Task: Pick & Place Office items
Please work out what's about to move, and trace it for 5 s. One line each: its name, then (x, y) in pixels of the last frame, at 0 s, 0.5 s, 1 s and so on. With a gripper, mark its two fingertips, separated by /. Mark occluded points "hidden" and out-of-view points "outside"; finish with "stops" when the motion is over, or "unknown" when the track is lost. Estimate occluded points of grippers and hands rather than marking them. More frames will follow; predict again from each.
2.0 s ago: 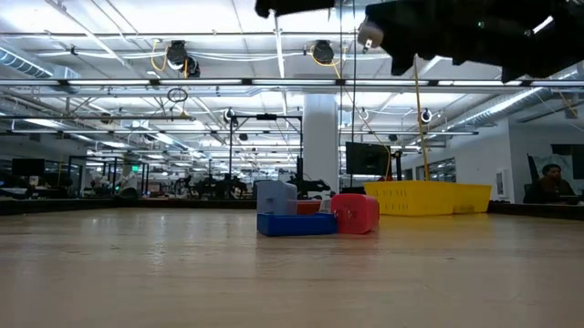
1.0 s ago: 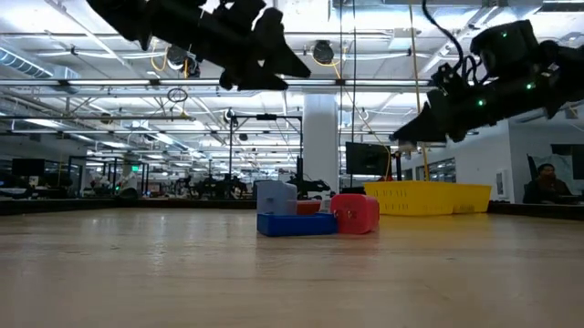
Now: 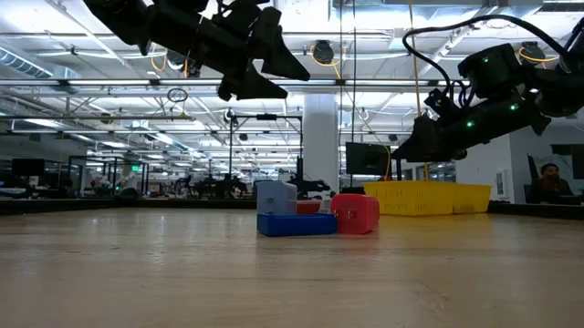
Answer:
pale blue square charger: (276, 204) (276, 204) (276, 204) (275, 205) (273, 206) (274, 200) (289, 152) (320, 63) (300, 59) (279, 55) (291, 52)
robot's left gripper: (289, 94)/(310, 77) (276, 109)/(294, 83) (267, 167)/(307, 151) (249, 203)/(292, 192) (241, 214)/(282, 208) (263, 205)/(281, 205) (281, 138)/(290, 136) (314, 82)/(320, 80) (251, 130)/(257, 130) (235, 106)/(238, 99) (290, 59)/(291, 48)
robot's right gripper: (396, 156)/(409, 160) (384, 122)/(390, 134) (383, 118)/(389, 131) (383, 118)/(390, 131) (383, 119)/(390, 132) (383, 120)/(390, 133) (383, 120)/(390, 133) (386, 98)/(383, 116) (387, 107)/(384, 125) (382, 90)/(376, 107) (361, 46)/(352, 68)

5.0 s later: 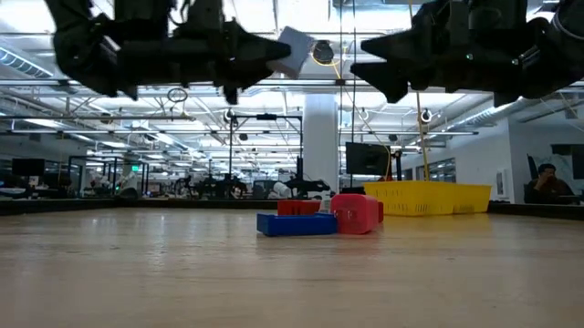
pale blue square charger: (291, 52) (329, 37) (329, 41) (328, 45) (329, 67) (360, 97) (389, 133) (414, 164) (421, 170) (424, 173) hidden
robot's left gripper: (290, 59)/(291, 48) (330, 47)/(331, 35) (331, 50)/(332, 38) (328, 67)/(333, 41) (291, 80)/(300, 51) (288, 85)/(297, 58) (288, 85)/(297, 57) (288, 85)/(298, 56) (288, 84)/(297, 57) (288, 85)/(297, 56) (286, 89)/(297, 57)
robot's right gripper: (361, 46)/(352, 68) (344, 21)/(333, 50) (336, 32)/(332, 44) (336, 36)/(332, 47) (334, 59)/(332, 69) (364, 92)/(365, 98) (390, 129)/(394, 131) (415, 159)/(420, 159) (425, 167)/(431, 167) (420, 167)/(428, 167) (413, 160)/(420, 162)

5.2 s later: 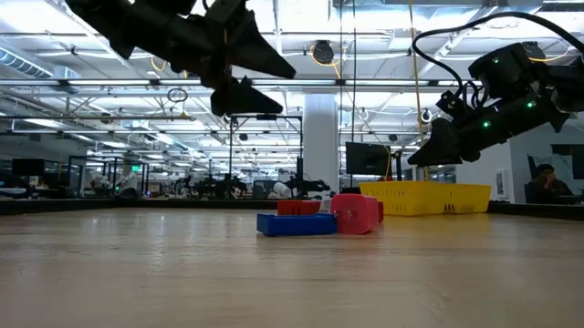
flat blue box: (297, 224) (297, 224) (297, 224) (297, 224) (297, 223) (293, 167) (293, 86) (308, 87) stops
robot's left gripper: (283, 109)/(295, 75) (295, 141)/(317, 117) (271, 156)/(289, 137) (273, 222)/(289, 222) (267, 238)/(282, 246) (266, 190)/(271, 190) (290, 78)/(295, 84) (300, 82)/(304, 95) stops
robot's right gripper: (413, 160)/(420, 162) (413, 159)/(420, 162) (413, 159)/(420, 162) (413, 158)/(419, 161) (412, 157)/(419, 160) (412, 156)/(418, 159) (397, 118)/(398, 128) (388, 77)/(384, 91) (342, 65)/(337, 94) (328, 67)/(324, 92) (327, 81)/(326, 88)

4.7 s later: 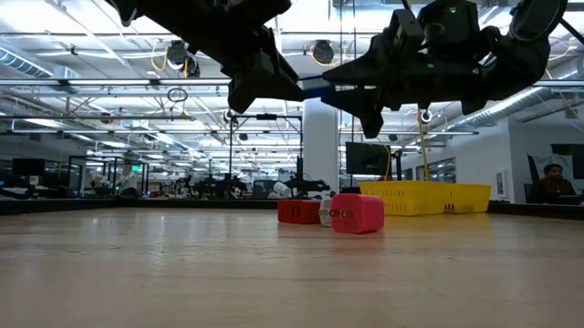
flat blue box: (310, 87) (311, 88) (311, 89) (321, 89) (359, 128) (407, 158) (445, 178) hidden hidden hidden hidden
robot's left gripper: (301, 83)/(305, 95) (301, 82)/(305, 94) (293, 32)/(305, 50) (261, 44)/(256, 35) (206, 62)/(203, 46) (202, 70)/(200, 53) (202, 69)/(200, 53) (202, 69)/(200, 53) (202, 71)/(200, 51) (203, 78)/(202, 55) (262, 133)/(267, 117)
robot's right gripper: (328, 75)/(325, 93) (327, 81)/(326, 88) (328, 84)/(327, 91) (334, 81)/(333, 88) (371, 120)/(373, 122) (428, 151)/(432, 150) (463, 169)/(467, 167) (460, 170)/(470, 167) (409, 147)/(415, 152) (396, 102)/(394, 113) (393, 104)/(393, 114)

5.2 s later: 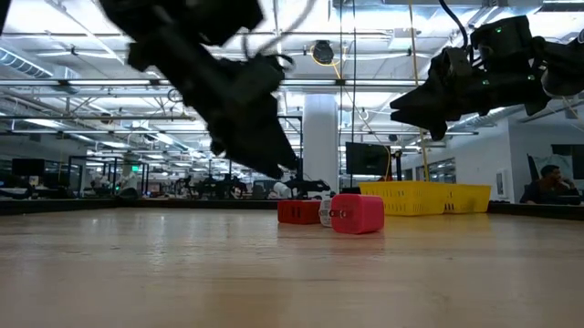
red box with white label: (300, 211) (322, 210) (320, 205) (318, 203) (316, 203) (316, 203) (316, 203) (316, 203) (315, 203) (306, 203) (307, 203)
robot's left gripper: (283, 176)/(297, 167) (310, 210)/(333, 210) (296, 220)/(315, 225) (291, 226)/(306, 233) (262, 233)/(282, 237) (261, 181)/(283, 172) (283, 159)/(314, 144) (295, 184)/(327, 171) (299, 197)/(330, 189) (286, 202)/(308, 204) (300, 195)/(315, 202)

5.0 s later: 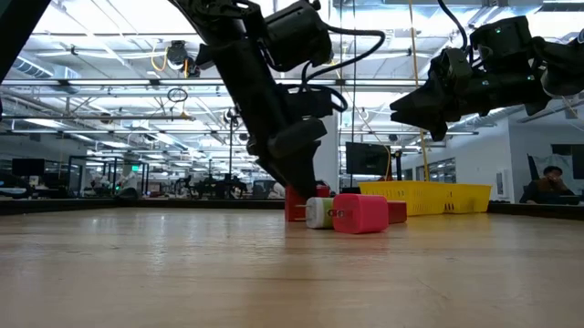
red box with white label: (307, 203) (308, 203) (311, 204) (310, 204) (321, 193) (349, 105) (340, 80) (330, 55) (320, 30) (326, 34) (331, 37)
robot's left gripper: (300, 195)/(315, 202) (303, 195)/(317, 201) (305, 203)/(314, 206) (307, 204)/(315, 209) (319, 192)/(325, 195) (349, 110)/(354, 108) (313, 116)/(317, 110) (316, 58)/(318, 48) (324, 35)/(326, 23) (334, 38)/(337, 27) (334, 43)/(337, 33)
robot's right gripper: (393, 106)/(393, 115) (393, 106)/(393, 115) (393, 106)/(393, 115) (393, 107)/(393, 116) (394, 108)/(394, 117) (395, 112)/(395, 121) (395, 112)/(394, 120) (383, 68)/(378, 79) (369, 12)/(356, 38) (333, 15)/(325, 43) (332, 16)/(327, 35)

